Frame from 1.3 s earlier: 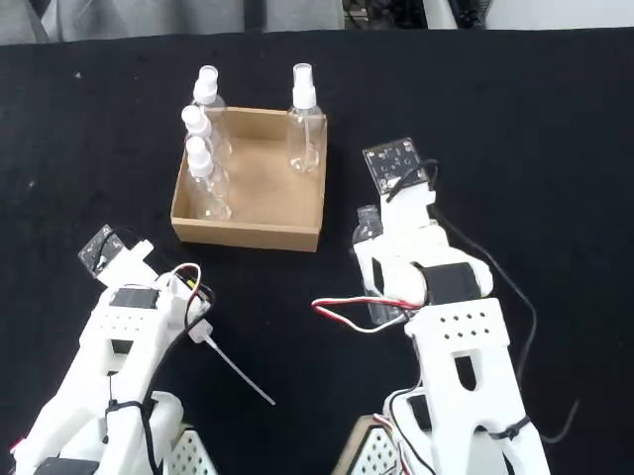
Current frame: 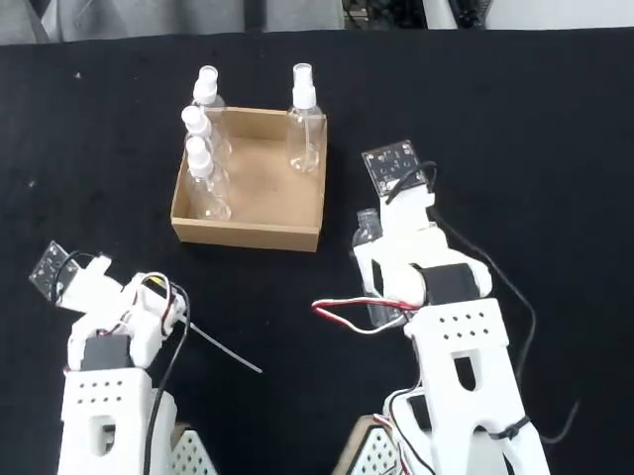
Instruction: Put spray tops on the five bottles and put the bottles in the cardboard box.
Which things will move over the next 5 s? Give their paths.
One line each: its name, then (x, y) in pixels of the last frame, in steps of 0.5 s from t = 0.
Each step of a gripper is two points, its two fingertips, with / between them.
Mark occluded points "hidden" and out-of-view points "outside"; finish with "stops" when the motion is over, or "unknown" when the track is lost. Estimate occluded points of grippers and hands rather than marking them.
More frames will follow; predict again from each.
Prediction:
clear plastic bottle: (378, 271) (379, 270) (380, 269) (381, 268) (381, 268) (380, 267) (380, 267) (371, 267) (357, 268) (351, 273) (339, 281)
white spray top with tube: (188, 324) (179, 315) (170, 307) (161, 299) (148, 263) (135, 227) (128, 206) (123, 198) (128, 200) stops
left gripper: (154, 313)/(166, 295) (145, 304)/(155, 285) (136, 296)/(143, 276) (127, 287)/(131, 266) (111, 249)/(113, 230) (95, 212)/(95, 193) (86, 191)/(85, 171) (78, 184)/(76, 163) (83, 185)/(82, 164) stops
right gripper: (353, 251)/(390, 245) (353, 251)/(392, 245) (354, 251)/(393, 244) (355, 251)/(394, 243) (354, 251)/(394, 243) (354, 250)/(393, 242) (354, 250)/(393, 242) (343, 252)/(382, 241) (328, 256)/(367, 241) (316, 258)/(360, 233) (303, 266)/(346, 237)

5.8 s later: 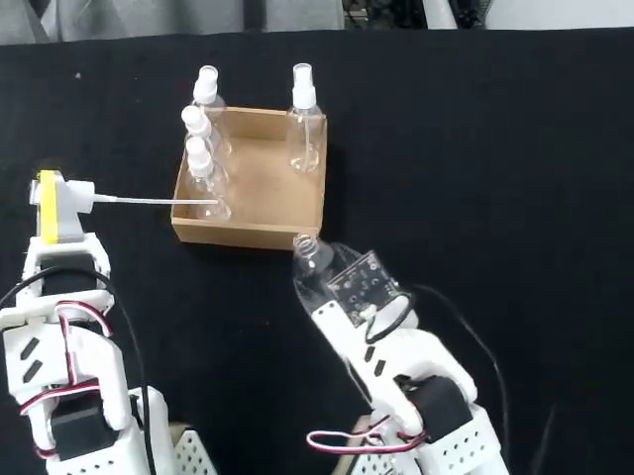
clear plastic bottle: (328, 286) (323, 290) (322, 290) (320, 290) (319, 291) (318, 290) (316, 291) (312, 293) stops
white spray top with tube: (103, 198) (103, 198) (109, 198) (119, 198) (122, 200) (140, 207) (160, 220) (173, 233) (183, 241) (189, 243) (203, 248)
left gripper: (51, 190)/(48, 170) (51, 190)/(48, 170) (58, 189)/(55, 169) (69, 188)/(67, 168) (72, 189)/(70, 169) (92, 193)/(92, 173) (114, 201)/(117, 182) (129, 212)/(134, 194) (140, 216)/(146, 199) (147, 216)/(155, 199) (163, 220)/(173, 204)
right gripper: (294, 275)/(334, 243) (288, 282)/(327, 249) (288, 282)/(326, 249) (287, 284)/(323, 247) (287, 285)/(322, 247) (287, 285)/(321, 246) (286, 288)/(316, 249) (283, 293)/(310, 254) stops

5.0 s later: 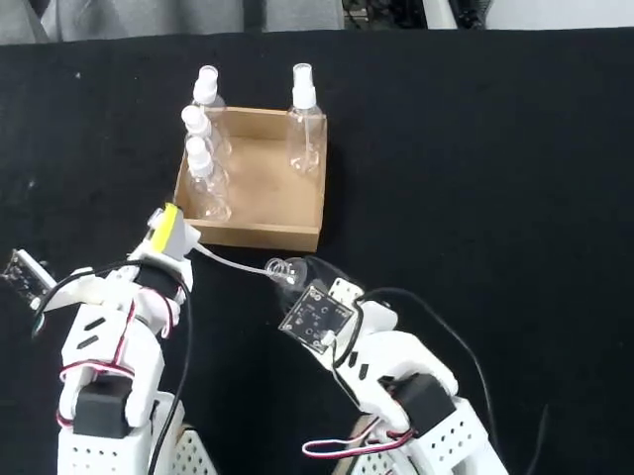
white spray top with tube: (203, 248) (219, 253) (232, 258) (250, 264) (266, 268) (282, 272) (288, 275) (289, 276) (289, 275) (289, 269) (289, 254)
left gripper: (163, 220)/(173, 204) (181, 222)/(192, 206) (197, 226)/(208, 210) (215, 233)/(227, 217) (231, 238)/(244, 223) (249, 243)/(263, 229) (253, 252)/(295, 243) (236, 244)/(288, 226) (213, 235)/(263, 209) (198, 230)/(246, 199) (203, 229)/(250, 200)
right gripper: (281, 295)/(308, 256) (281, 295)/(308, 256) (281, 295)/(308, 256) (281, 295)/(308, 256) (281, 295)/(308, 256) (281, 295)/(308, 256) (279, 295)/(309, 255) (279, 295)/(309, 255) (278, 295)/(310, 255) (275, 292)/(310, 253) (271, 281)/(311, 243)

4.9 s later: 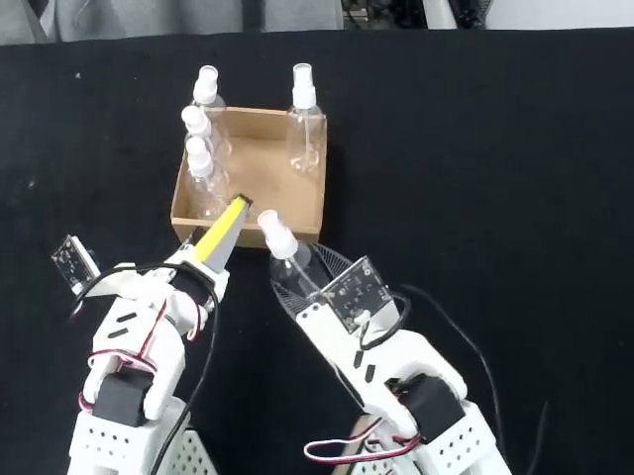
clear plastic bottle: (306, 286) (306, 286) (303, 278) (300, 270) (297, 262) stops
white spray top with tube: (289, 254) (289, 254) (297, 258) (304, 261) (311, 264) (308, 264) stops
left gripper: (200, 228)/(248, 198) (215, 235)/(262, 208) (226, 241)/(275, 219) (237, 247)/(289, 230) (248, 253)/(302, 240) (226, 250)/(285, 229) (195, 241)/(245, 218) (161, 231)/(199, 206) (127, 221)/(154, 195) (97, 230)/(107, 220) (97, 267)/(108, 251)

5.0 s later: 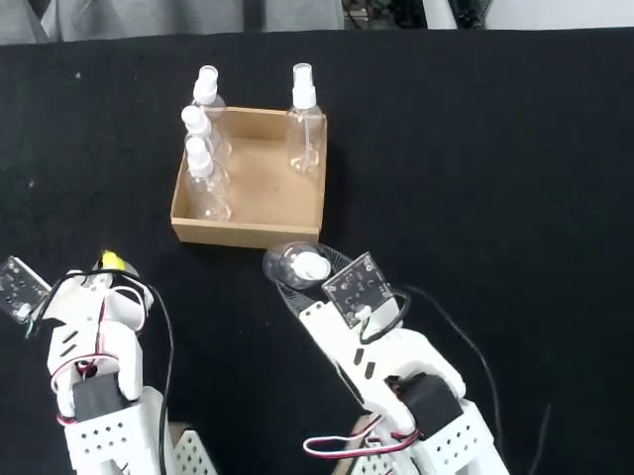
clear plastic bottle: (294, 265) (296, 266) (299, 266) (295, 250) (290, 231) (287, 213) (288, 202) (290, 192) (291, 184) (291, 191) (290, 192)
white spray top with tube: (306, 266) (308, 267) (311, 268) (305, 251) (297, 228) (291, 208) (290, 193) (289, 177) (288, 166) (287, 171) (287, 171)
right gripper: (274, 280)/(317, 243) (277, 281)/(319, 244) (279, 282)/(321, 244) (273, 266)/(315, 230) (265, 245)/(307, 211) (259, 226)/(301, 194) (261, 212)/(303, 186) (263, 199)/(305, 177) (265, 191)/(306, 172) (267, 204)/(307, 184) (265, 204)/(306, 184)

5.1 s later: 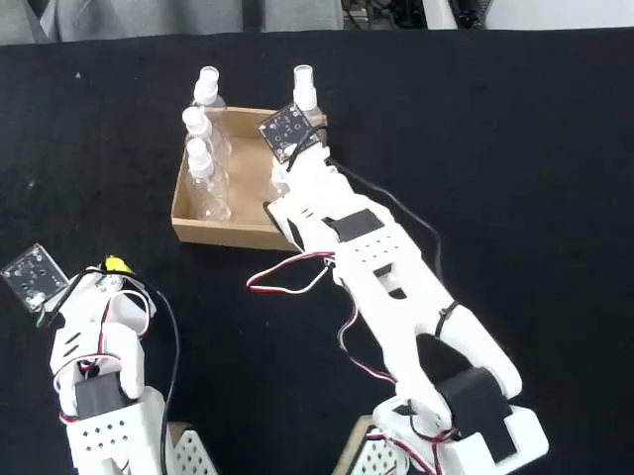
right gripper: (265, 204)/(306, 184) (268, 201)/(311, 182) (272, 200)/(317, 180) (277, 204)/(323, 182) (284, 211)/(329, 187) (290, 215)/(333, 189) (295, 215)/(337, 190) (300, 214)/(342, 188) (303, 213)/(344, 187) (309, 210)/(348, 187) (314, 207)/(346, 190)

